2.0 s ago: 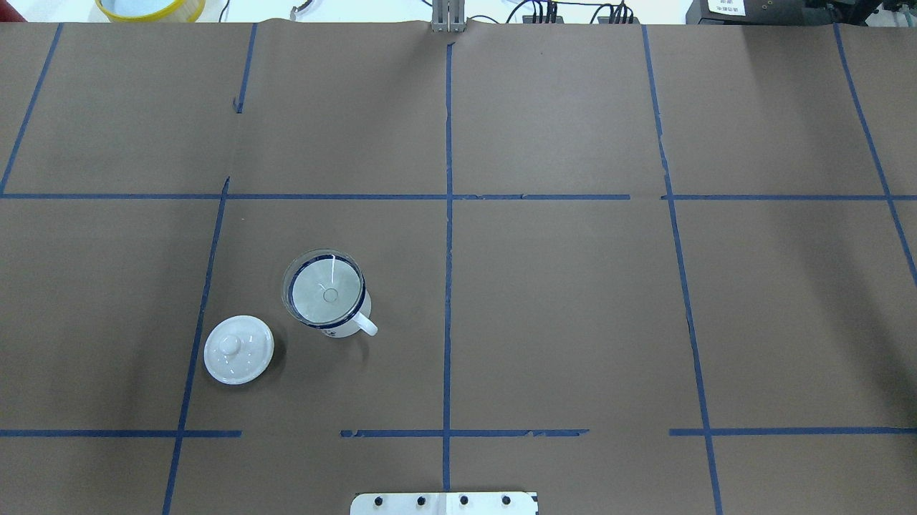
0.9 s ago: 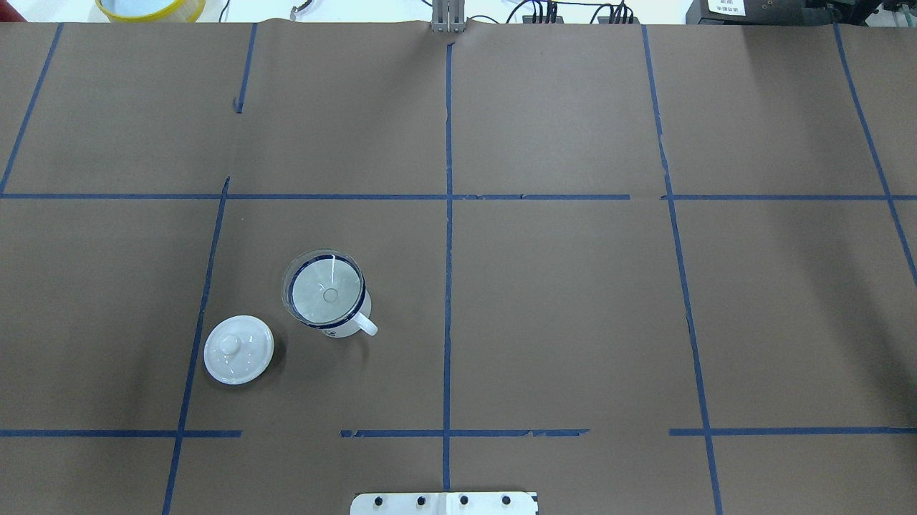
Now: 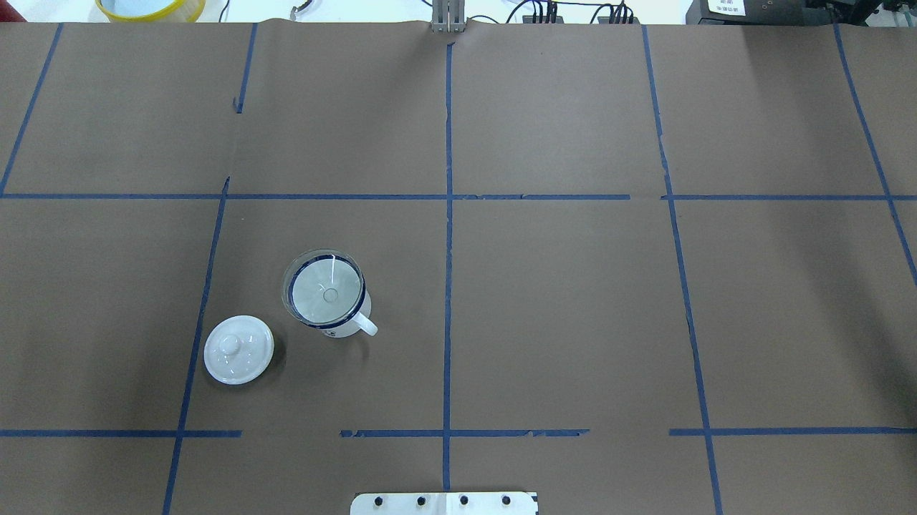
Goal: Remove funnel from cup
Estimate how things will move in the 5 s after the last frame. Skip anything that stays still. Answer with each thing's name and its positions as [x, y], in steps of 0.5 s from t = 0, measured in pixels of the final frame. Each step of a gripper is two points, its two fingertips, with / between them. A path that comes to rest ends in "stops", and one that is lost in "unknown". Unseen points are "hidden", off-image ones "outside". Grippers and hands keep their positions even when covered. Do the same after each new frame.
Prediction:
robot's left gripper: outside outside outside/[59, 154] [181, 203]/[235, 165] [267, 246]/[317, 206] [304, 284]/[352, 245] [324, 289]/[364, 257] [334, 285]/[358, 265] [338, 284]/[359, 267] [342, 283]/[359, 269] [348, 277]/[363, 265]

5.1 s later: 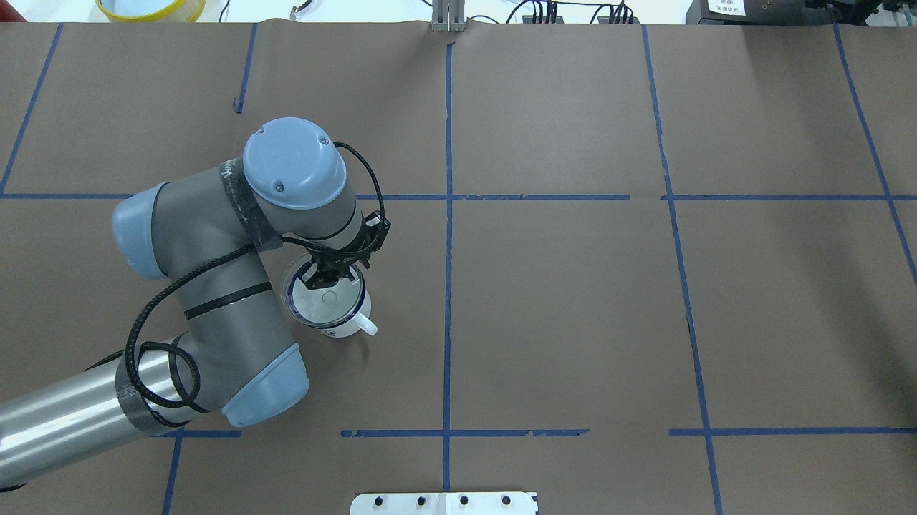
clear funnel: [325, 290] [325, 291] [321, 283] [310, 240] [285, 164] [304, 117] [313, 109] [321, 130] [326, 148] [324, 147] [319, 146]
robot's left gripper: [348, 277]/[363, 265] [347, 277]/[358, 268] [352, 272]/[354, 270] [340, 214]/[342, 213] [312, 125]/[314, 122] [312, 87]/[313, 84] [310, 76]/[310, 73] [313, 99]/[313, 96] [322, 129]/[322, 111] [297, 172]/[310, 128] [226, 231]/[265, 194]

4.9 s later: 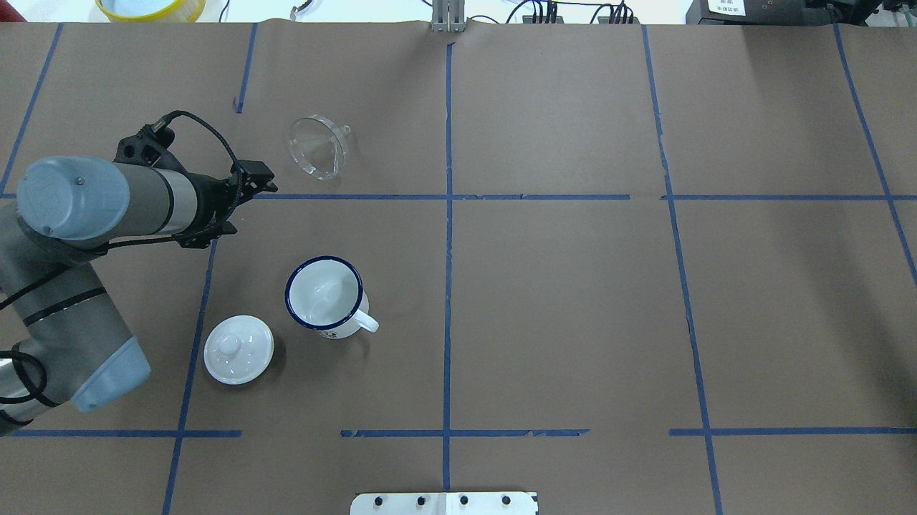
white lid with knob: [238, 349] [238, 349] [238, 349] [238, 349] [238, 349] [238, 349] [238, 349] [240, 348] [242, 344] [217, 324] [260, 299]
robot's left gripper: [239, 223]/[274, 184] [189, 273]/[237, 238] [204, 335]/[250, 300] [203, 358]/[246, 327] [210, 373]/[250, 343] [215, 362]/[249, 336] [212, 354]/[244, 329] [216, 352]/[243, 332] [222, 347]/[241, 333] [197, 331]/[218, 314] [230, 299]/[250, 281]

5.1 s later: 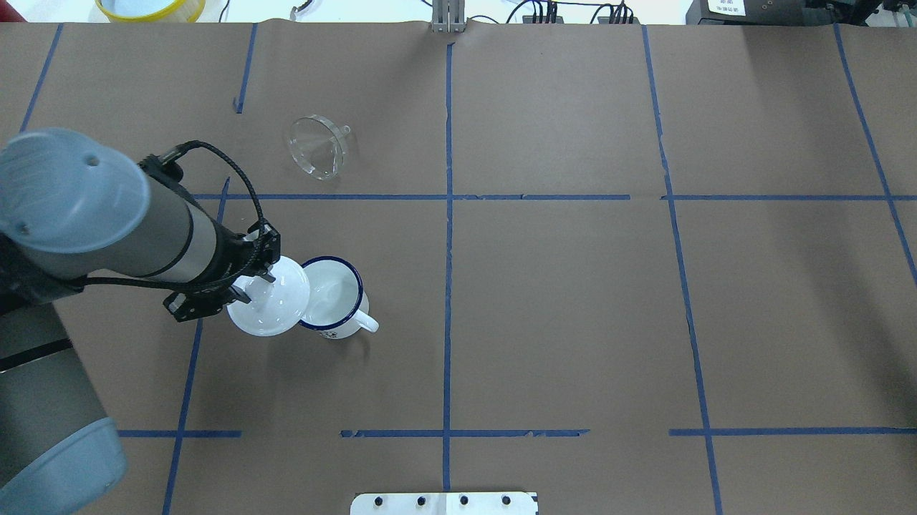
white lid with knob: [268, 296] [293, 295] [314, 292] [322, 290] stops
robot's left gripper: [239, 297]/[260, 279] [279, 294]/[298, 278] [298, 288]/[317, 272] [304, 287]/[323, 271] [302, 288]/[320, 272] [305, 287]/[323, 271] [289, 293]/[333, 257] [206, 228]/[268, 200] [20, 146]/[95, 137] outside outside

